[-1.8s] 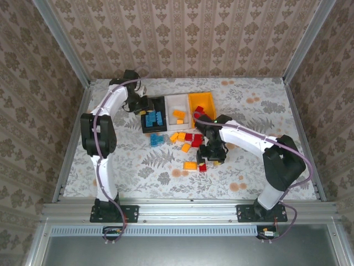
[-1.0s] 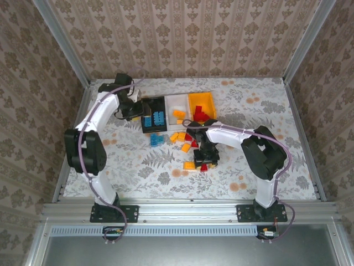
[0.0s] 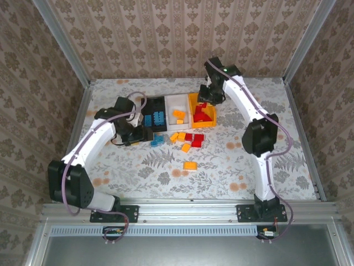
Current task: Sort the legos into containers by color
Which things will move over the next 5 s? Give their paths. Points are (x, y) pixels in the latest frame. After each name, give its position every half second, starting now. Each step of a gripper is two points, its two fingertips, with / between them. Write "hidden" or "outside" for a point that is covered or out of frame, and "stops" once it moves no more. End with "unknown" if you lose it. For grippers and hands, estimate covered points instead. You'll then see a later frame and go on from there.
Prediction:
red lego brick: (203, 105) (201, 106) (197, 111) (197, 111) (197, 111) hidden hidden hidden (196, 111) stops
red lego brick: (196, 144) (196, 144) (196, 144) (196, 144) (197, 144) (198, 144) (200, 144) (203, 140) (209, 125) (205, 115) (202, 109)
robot's left gripper: (139, 143)/(151, 140) (131, 150)/(145, 146) (128, 150)/(143, 146) (133, 146)/(148, 141) (138, 137)/(153, 131) (135, 136)/(150, 130) (134, 138)/(149, 131) (135, 137)/(150, 131) (135, 139)/(150, 132) (136, 144)/(152, 138) (134, 147)/(152, 141)
robot's right gripper: (201, 103)/(206, 104) (196, 104)/(200, 105) (194, 107)/(202, 109) (198, 110)/(207, 112) (192, 140)/(204, 140) (190, 141)/(202, 142) (194, 143)/(206, 143) (199, 145)/(206, 145) (205, 117)/(211, 119) (199, 104)/(205, 105) (198, 108)/(206, 111)

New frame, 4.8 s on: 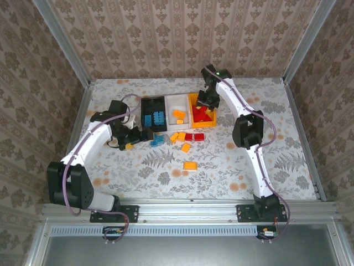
robot's left gripper: (134, 146)/(151, 140) (136, 145)/(153, 139) (143, 140)/(156, 136) (146, 141)/(157, 138) (146, 141)/(155, 140) (147, 144)/(150, 143) (143, 141)/(145, 141) (143, 140)/(153, 138) (144, 149)/(155, 148) (148, 150)/(153, 150) (146, 129)/(150, 129)
robot's right gripper: (200, 108)/(205, 110) (200, 103)/(209, 106) (209, 118)/(219, 122) (211, 123)/(221, 126) (210, 122)/(220, 125) (207, 122)/(217, 125) (205, 123)/(215, 126) (204, 127)/(214, 130) (205, 128)/(215, 131) (204, 129)/(214, 132) (207, 134)/(217, 137)

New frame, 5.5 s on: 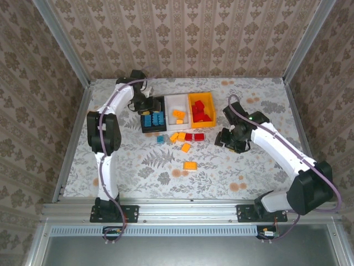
small blue lego brick: (160, 139) (160, 139) (160, 139) (160, 139) (160, 140) (161, 141) (157, 143) (154, 137) (152, 124) (150, 110) (150, 108)
robot's left gripper: (149, 113)/(158, 112) (143, 126)/(158, 125) (149, 142)/(163, 142) (155, 138)/(164, 138) (154, 139)/(163, 139) (159, 139)/(166, 140) (156, 143)/(161, 143) (145, 118)/(151, 118) (143, 108)/(156, 107) (130, 121)/(149, 120) (127, 126)/(146, 124)
robot's right gripper: (219, 145)/(229, 149) (214, 145)/(225, 149) (202, 135)/(212, 138) (203, 136)/(213, 139) (203, 137)/(213, 140) (202, 137)/(213, 140) (204, 141)/(214, 143) (202, 143)/(213, 146) (190, 160)/(202, 159) (183, 169)/(199, 164) (184, 169)/(199, 165)

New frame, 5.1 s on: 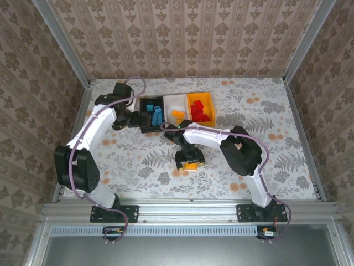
long yellow lego brick: (190, 166) (195, 165) (202, 127) (185, 107) (183, 108) (180, 110) (178, 111) (178, 111) hidden hidden hidden
robot's left gripper: (127, 126)/(146, 125) (127, 126)/(146, 124) (128, 127)/(147, 125) (129, 131)/(147, 133) (126, 134)/(145, 135) (129, 136)/(147, 136) (134, 138)/(151, 137) stops
robot's right gripper: (184, 169)/(199, 165) (190, 167)/(202, 165) (194, 128)/(206, 130) (178, 105)/(188, 109) (175, 105)/(186, 111) (173, 104)/(185, 111) (171, 112)/(185, 115) (179, 144)/(193, 141) (181, 148)/(196, 146) (178, 149)/(191, 146) (185, 149)/(193, 146)

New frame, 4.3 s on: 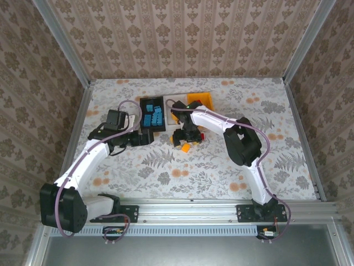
small yellow lego brick: (186, 147) (187, 146) (188, 145) (185, 129) (179, 115) (175, 117) (174, 120) hidden hidden hidden hidden
robot's left gripper: (134, 140)/(151, 138) (134, 141)/(151, 138) (135, 141)/(152, 138) (136, 141)/(152, 138) (132, 142)/(149, 139) (135, 144)/(152, 143) (156, 141)/(171, 146) (164, 137)/(175, 143) (168, 136)/(176, 141) (171, 138)/(176, 141) (170, 143)/(173, 145)
robot's right gripper: (179, 146)/(193, 144) (181, 150)/(193, 147) (186, 149)/(194, 146) (179, 133)/(187, 132) (175, 114)/(183, 118) (172, 110)/(183, 115) (194, 123)/(206, 129) (204, 134)/(216, 140) (208, 134)/(220, 140) stops

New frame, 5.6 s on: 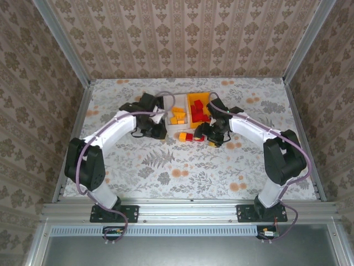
red lego brick: (199, 137) hidden (199, 137) (199, 137) (201, 136) (204, 135) (206, 132) (206, 112) (205, 106) (203, 105) (203, 108)
robot's left gripper: (160, 136)/(164, 137) (166, 111)/(169, 110) (167, 110)/(174, 110) (162, 114)/(173, 114) (146, 131)/(159, 131) (142, 132)/(155, 132) (142, 132)/(155, 132) (147, 131)/(164, 134) (143, 129)/(161, 134) (141, 130)/(159, 134) (140, 131)/(159, 135)
robot's right gripper: (197, 139)/(209, 144) (197, 143)/(209, 149) (200, 144)/(213, 149) (198, 141)/(212, 146) (194, 137)/(206, 139) (196, 140)/(205, 141) (200, 137)/(208, 139) (201, 112)/(209, 115) (201, 106)/(208, 110) (199, 104)/(206, 108) (198, 103)/(207, 108)

